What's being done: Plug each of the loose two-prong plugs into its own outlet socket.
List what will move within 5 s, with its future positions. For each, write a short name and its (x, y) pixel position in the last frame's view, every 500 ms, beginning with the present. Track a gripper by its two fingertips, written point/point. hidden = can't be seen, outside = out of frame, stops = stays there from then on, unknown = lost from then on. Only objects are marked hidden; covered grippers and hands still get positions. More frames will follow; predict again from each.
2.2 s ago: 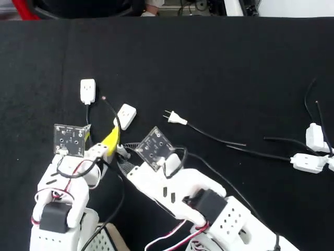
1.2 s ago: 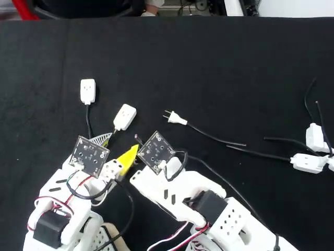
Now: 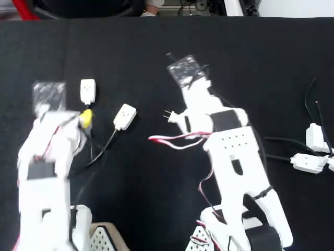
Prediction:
white outlet socket with black cord: (125, 117) (125, 117) (125, 117) (125, 117) hidden hidden hidden hidden hidden (115, 135) (115, 135)
white two-prong plug with black cord: (195, 115) (205, 115) (204, 114) (200, 113) (199, 113) (199, 113) (198, 113) (189, 116) (173, 121) (158, 126) (135, 129)
left gripper: (90, 110)/(68, 112) (127, 125)/(107, 115) (133, 129)/(115, 116) (132, 130)/(115, 116) (131, 136)/(115, 122) (130, 147)/(115, 132) (129, 157)/(115, 142) (117, 160)/(104, 148) (98, 159)/(85, 152) (78, 158)/(67, 155) (64, 160)/(54, 159)
right gripper: (190, 117)/(200, 112) (200, 117)/(209, 113) (199, 116)/(209, 113) (196, 114)/(205, 111) (194, 114)/(203, 111) (194, 114)/(203, 111) (194, 114)/(203, 111) (184, 118)/(193, 114) (169, 123)/(178, 119) (153, 129)/(162, 124) (132, 132)/(140, 127)

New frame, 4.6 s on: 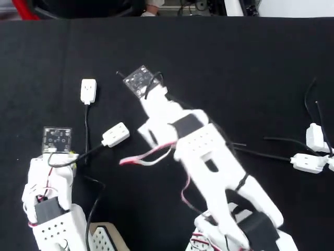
white outlet socket with black cord: (115, 135) (115, 135) (115, 135) (115, 135) (115, 135) (123, 142) (143, 151) (208, 157) (280, 168) (304, 175) (307, 178)
white two-prong plug with black cord: (154, 127) (131, 130) (125, 130) (123, 130) (122, 130) (129, 136) (148, 143) (214, 150) (290, 162) (317, 171) hidden
left gripper: (75, 158)/(63, 156) (61, 161)/(51, 160) (58, 161)/(49, 161) stops
right gripper: (150, 130)/(159, 124) (127, 133)/(135, 128) (121, 133)/(129, 128) (120, 133)/(128, 128) (118, 133)/(126, 128) (125, 139)/(133, 133) (144, 146)/(152, 140) (209, 152)/(218, 148) (285, 163)/(295, 162) (308, 169)/(322, 171) (290, 159)/(309, 164)

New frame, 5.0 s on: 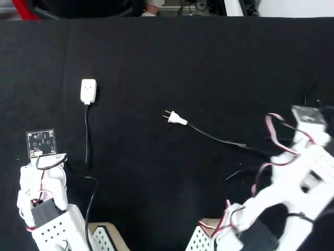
white two-prong plug with black cord: (176, 118) (176, 118) (176, 118) (176, 118) (176, 116) (176, 115) hidden hidden (149, 113) (148, 116) (147, 121)
left gripper: (58, 161)/(49, 161) (58, 161)/(49, 161) (58, 161)/(49, 161) (58, 161)/(49, 161) (58, 161)/(49, 161) (58, 161)/(49, 161) (58, 161)/(49, 161) (58, 161)/(49, 161) (60, 159)/(51, 159) (76, 154)/(68, 154) (99, 147)/(92, 146)
right gripper: (290, 159)/(309, 164) (203, 124)/(220, 128) (180, 114)/(194, 125) (173, 111)/(183, 125) (174, 111)/(180, 122) (173, 111)/(179, 120) (170, 112)/(176, 120) (159, 120)/(167, 125) (148, 120)/(157, 122) (144, 119)/(153, 119) (142, 123)/(152, 122)

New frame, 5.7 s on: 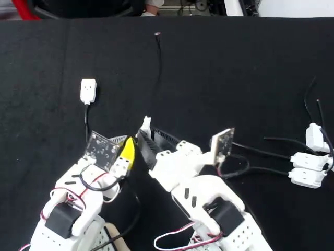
white two-prong plug with black cord: (146, 127) (142, 136) (141, 141) (143, 136) (139, 132) (140, 149) (155, 144) (170, 140) (185, 136) (192, 132) (197, 127)
left gripper: (131, 138)/(127, 136) (135, 139)/(130, 137) (127, 134)/(123, 133) (118, 127)/(114, 126) (136, 150)/(127, 146) (130, 140)/(119, 137) (119, 129)/(105, 126) (107, 117)/(90, 115) (95, 106)/(76, 105) (95, 97)/(75, 96) (99, 91)/(78, 91)
right gripper: (139, 130)/(151, 127) (136, 138)/(147, 134) (134, 143)/(146, 140) (135, 140)/(148, 135) (133, 134)/(146, 131) (131, 147)/(142, 143) (148, 144)/(158, 140) (165, 141)/(174, 137) (181, 139)/(190, 133) (187, 134)/(196, 130) (193, 129)/(202, 125)

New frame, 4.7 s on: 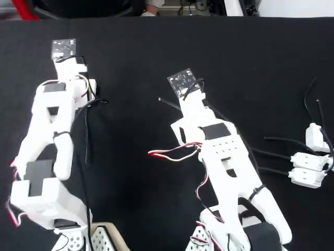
white outlet socket with black cord: (88, 92) (88, 92) (84, 90) (81, 89) (90, 100) (102, 114) hidden (111, 129) (107, 127) hidden hidden
white two-prong plug with black cord: (194, 130) (199, 125) (199, 125) (199, 125) (199, 125) (199, 125) (199, 125) (199, 125) (199, 125) (204, 124) (211, 122)
left gripper: (95, 94)/(74, 93) (101, 89)/(80, 89) (96, 87)/(77, 88) (90, 86)/(73, 88) (99, 99)/(83, 97) (111, 116)/(96, 108) (120, 135)/(107, 125) (117, 135)/(104, 125) (108, 131)/(97, 122) (111, 130)/(101, 122) (123, 133)/(114, 124)
right gripper: (190, 132)/(199, 128) (195, 128)/(204, 123) (195, 128)/(204, 123) (195, 128)/(204, 123) (195, 128)/(204, 123) (195, 128)/(204, 123) (195, 128)/(204, 123) (195, 128)/(204, 123) (195, 128)/(204, 123) (200, 126)/(209, 122) (207, 124)/(216, 120)

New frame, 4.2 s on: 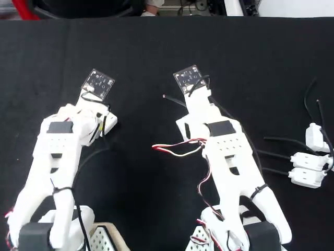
white outlet socket with black cord: (105, 125) hidden hidden hidden hidden (163, 155) (164, 153) stops
white two-prong plug with black cord: (199, 125) (207, 123) (214, 121) (222, 119) (229, 120) (234, 122) (230, 124) (200, 134) (182, 142) (177, 145) (175, 145)
left gripper: (103, 129)/(94, 121) (116, 131)/(106, 123) (128, 134)/(119, 125) (141, 137)/(131, 127) (158, 152)/(147, 140) (170, 163)/(158, 149) (157, 155)/(146, 144) (114, 151)/(102, 147) (83, 159)/(72, 158) (81, 168)/(70, 165) (81, 168)/(70, 166)
right gripper: (195, 128)/(204, 123) (202, 125)/(212, 122) (210, 123)/(219, 120) (217, 121)/(226, 118) (224, 122)/(233, 119) (230, 123)/(239, 120) (225, 125)/(235, 123) (196, 136)/(205, 133) (177, 143)/(186, 140) (173, 146)/(182, 144) (170, 145)/(180, 144)

